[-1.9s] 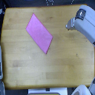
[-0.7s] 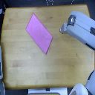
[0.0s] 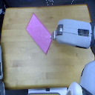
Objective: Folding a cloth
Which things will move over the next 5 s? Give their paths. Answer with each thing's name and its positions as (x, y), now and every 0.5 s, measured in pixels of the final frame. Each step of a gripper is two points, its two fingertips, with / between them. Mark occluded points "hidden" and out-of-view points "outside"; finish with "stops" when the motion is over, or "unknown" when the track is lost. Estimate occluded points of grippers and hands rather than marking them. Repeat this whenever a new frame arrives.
robot gripper: (53, 39)/(62, 40) (47, 41)/(56, 41) (44, 42)/(54, 42) (43, 44)/(53, 43) (44, 45)/(54, 45) (45, 45)/(52, 45) (46, 45)/(51, 45) (47, 44)/(50, 44) (48, 44)/(49, 44) (48, 44)/(50, 44) (49, 44)/(50, 43)

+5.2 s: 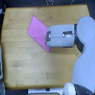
pink cloth: (41, 34) (41, 33) (40, 31) (37, 29) (35, 28) (34, 27) (34, 26) (33, 25) (32, 25) (32, 25) (31, 25)
robot gripper: (49, 44)/(50, 43) (49, 41)/(50, 41) (46, 36)/(47, 36) (40, 30)/(41, 30) (33, 27)/(34, 27) (29, 24)/(30, 24) (28, 22)/(29, 22) (27, 21)/(28, 21) (26, 19)/(28, 20) (24, 19)/(30, 20) (23, 18)/(31, 20)

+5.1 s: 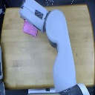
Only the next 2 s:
robot gripper: (23, 18)/(31, 20) (24, 14)/(33, 16) (27, 9)/(37, 11) (38, 12)/(48, 14) (50, 18)/(60, 19)

